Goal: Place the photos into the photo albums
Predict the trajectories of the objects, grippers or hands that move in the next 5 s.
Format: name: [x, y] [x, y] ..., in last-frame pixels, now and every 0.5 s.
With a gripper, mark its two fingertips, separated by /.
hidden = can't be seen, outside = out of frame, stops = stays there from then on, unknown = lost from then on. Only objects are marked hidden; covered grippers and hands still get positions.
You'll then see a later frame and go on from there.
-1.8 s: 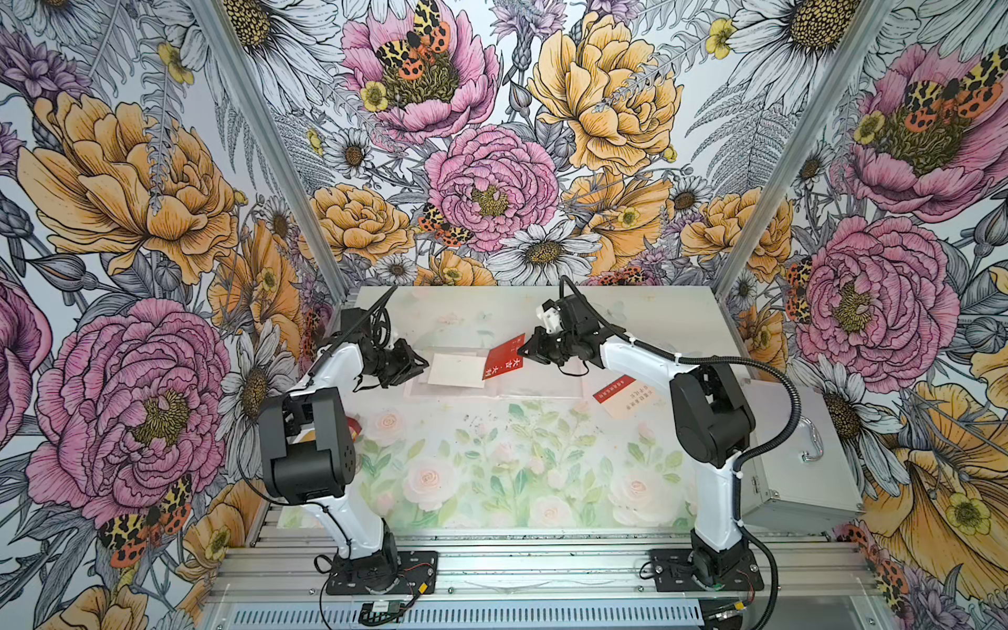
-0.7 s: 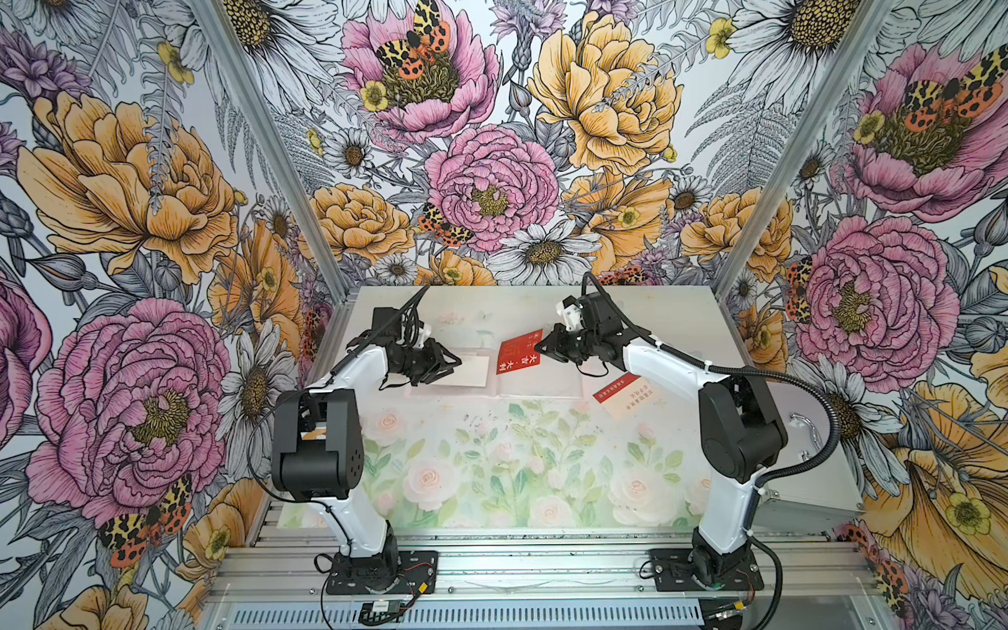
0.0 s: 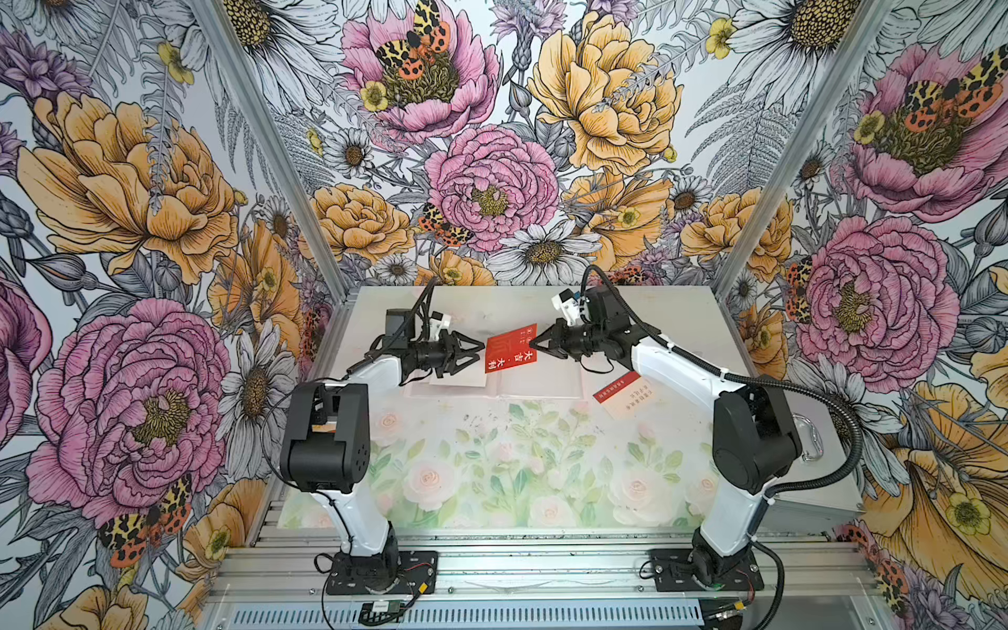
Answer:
red photo card with white back: [510, 348] [509, 346] [509, 343] [505, 342] [495, 342] [461, 347] [470, 358] [472, 354] [478, 355] [487, 363] [493, 369]
left gripper: [484, 345]/[479, 358] [487, 345]/[482, 358] [485, 340]/[480, 353] [489, 335]/[488, 338] [478, 337]/[477, 340] [449, 340]/[447, 343] [460, 349]/[459, 352] [461, 345]/[459, 348] [467, 347]/[465, 350] [476, 356]/[474, 359] [482, 362]/[480, 365]
right gripper: [529, 342]/[531, 345] [528, 342]/[529, 345] [531, 339]/[532, 342] [530, 341]/[532, 344] [531, 344]/[533, 347] [539, 354]/[541, 358] [541, 361]/[543, 364] [546, 362]/[547, 365] stops

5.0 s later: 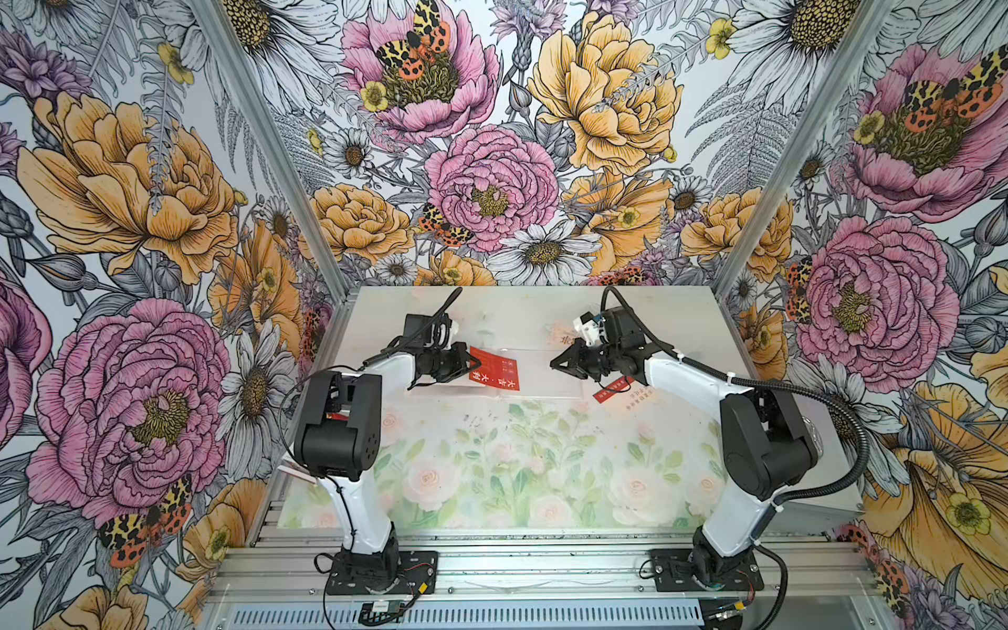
red photo card with white back: [493, 369] [510, 372] [520, 374] [520, 375] [520, 375] [528, 375] [535, 375] stops
left gripper: [482, 362]/[480, 365] [501, 363]/[500, 366] [508, 361]/[506, 365] [497, 358]/[493, 364] [491, 365]/[488, 373] [504, 369]/[501, 376] [515, 369]/[512, 376] stops
right gripper: [550, 364]/[551, 367] [553, 365]/[554, 368] [554, 365]/[556, 369] [554, 366]/[556, 369] [554, 369]/[556, 372] [558, 372]/[560, 375] [569, 375]/[570, 378] [567, 375]/[569, 378] [565, 375]/[568, 378] [560, 372]/[563, 375] [553, 368]/[557, 371]

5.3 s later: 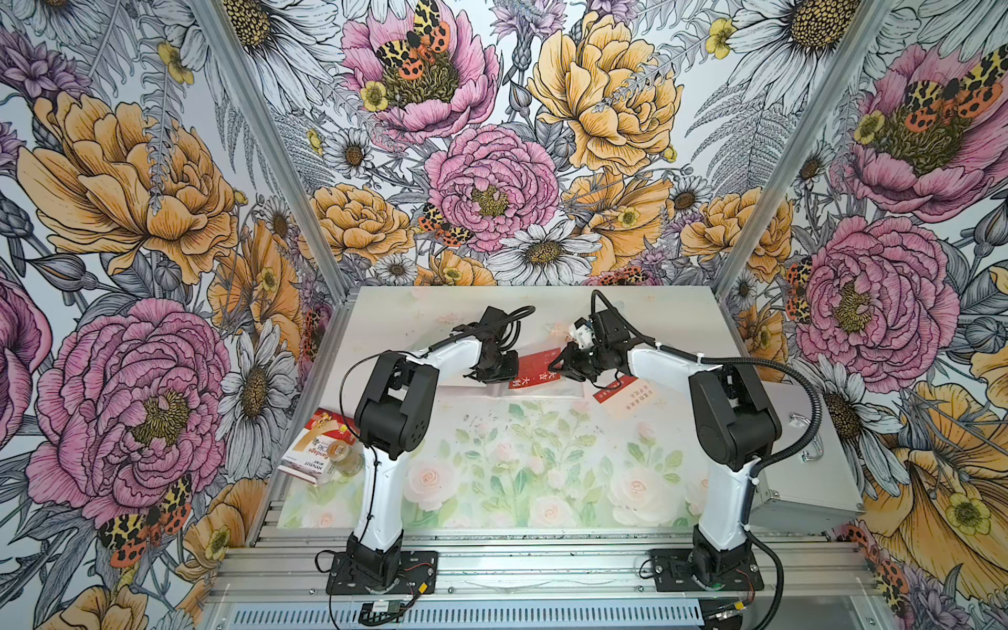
red photo card with white back: [535, 369] [532, 362] [520, 362] [511, 359] [497, 358] [479, 361] [460, 372] [450, 372] stops
clear album sleeve page: [537, 367] [534, 361] [521, 359] [511, 357] [497, 357] [477, 361] [458, 372] stops
left gripper: [517, 369]/[513, 376] [517, 367]/[513, 375] [510, 361]/[506, 369] [490, 355]/[487, 363] [466, 350]/[462, 358] [439, 353]/[435, 361] [441, 354]/[436, 362] [484, 365]/[479, 373] [536, 381]/[532, 389] [576, 394]/[574, 402] [594, 403]/[593, 411]
right gripper: [548, 367]/[553, 370] [543, 351]/[548, 356] [518, 343]/[526, 349] [503, 340]/[518, 348] [482, 338]/[501, 348] [461, 335]/[487, 348] [469, 343]/[495, 354] [540, 354]/[563, 362] [600, 358]/[617, 362] [614, 361]/[627, 363] [611, 366]/[623, 368]

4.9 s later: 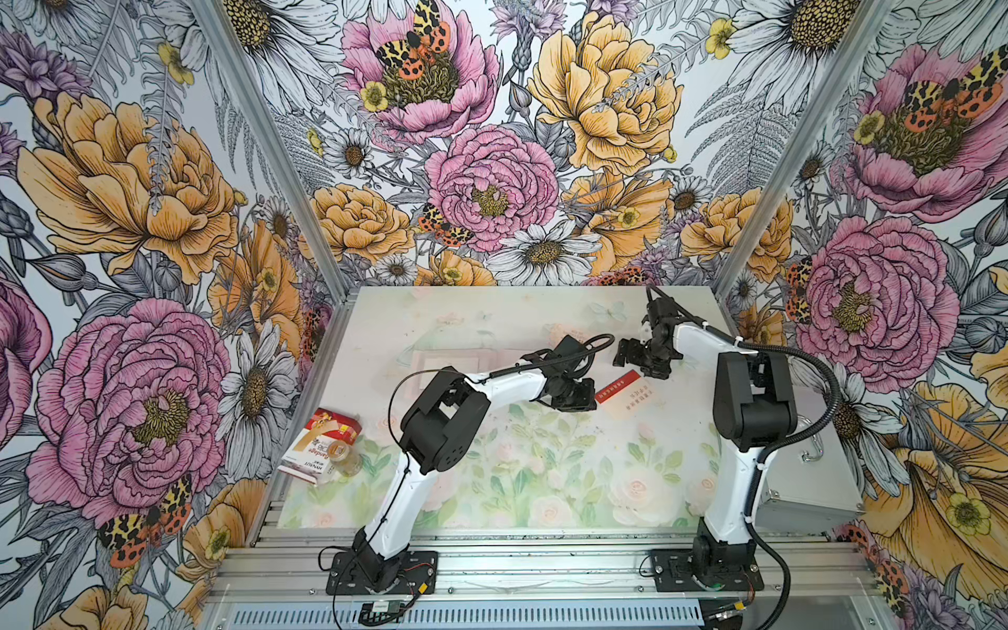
cream photo card with red stripe: [625, 395] [616, 408] [600, 423] [595, 422] [594, 422] [590, 420] [587, 418] stops
left gripper: [595, 402]/[594, 409] [590, 408]/[589, 416] [576, 422]/[574, 428] stops
right gripper: [613, 362]/[625, 364] [602, 382]/[616, 385] [597, 404]/[612, 404] [600, 412]/[615, 411] [594, 402]/[611, 405] [585, 405]/[608, 414] [580, 404]/[606, 417] [582, 398]/[606, 412] [585, 393]/[606, 406] [589, 397]/[603, 406] [594, 402]/[597, 405]

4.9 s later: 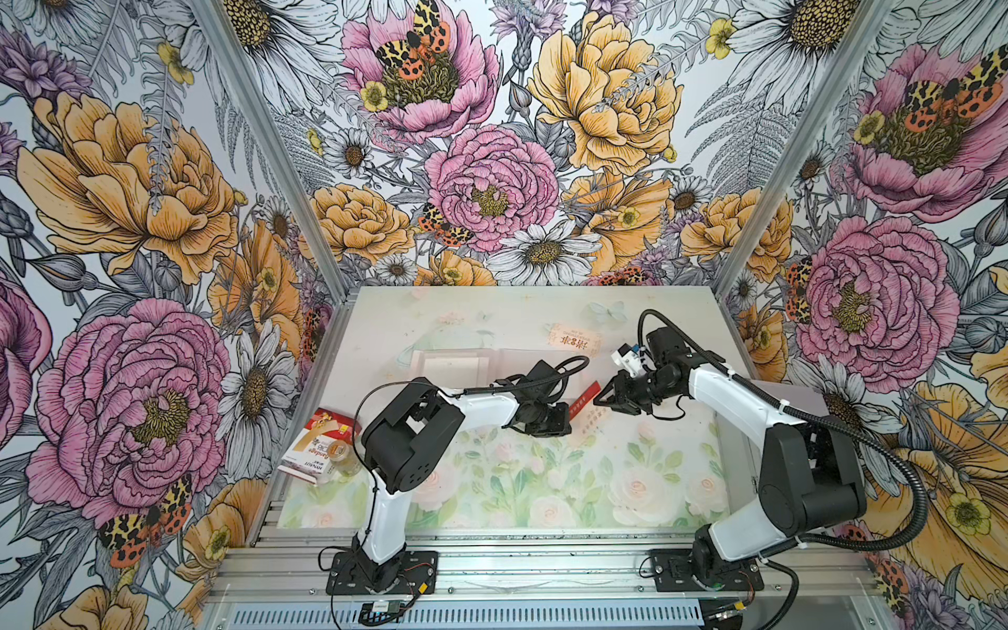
cream photo card with red stripe: [586, 411] [584, 411] [583, 400] [571, 381] [556, 364] [540, 351] [526, 350] [515, 357] [504, 363] [493, 370] [480, 368]
left gripper: [570, 427]/[569, 433] [570, 427]/[569, 433] [540, 406]/[535, 413] [497, 381]/[492, 388] [454, 367]/[449, 373] [448, 367]/[443, 373] [447, 370]/[442, 376] [448, 374]/[443, 379] [448, 377]/[445, 382] stops
right gripper: [594, 402]/[597, 405] [597, 403]/[599, 406] [597, 391]/[599, 394] [585, 375]/[586, 378] [570, 359]/[572, 362] [553, 349]/[555, 352] [538, 349]/[540, 352] [528, 355]/[529, 358] [520, 361]/[521, 364] [512, 367]/[513, 370] [498, 366]/[500, 369]

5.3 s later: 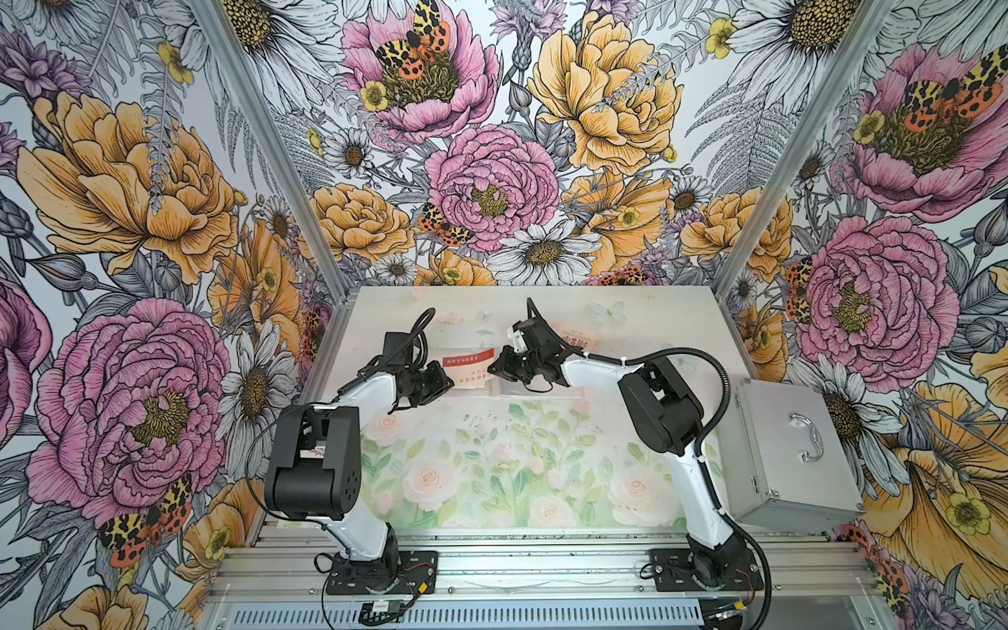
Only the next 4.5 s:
right gripper: [487, 369]/[488, 372] [488, 369]/[491, 372] [498, 362]/[501, 368] [500, 366]/[502, 372] [488, 366]/[490, 372] [483, 365]/[484, 372] [492, 370]/[494, 377] [506, 368]/[507, 374] [544, 336]/[547, 342] [534, 326]/[537, 333]

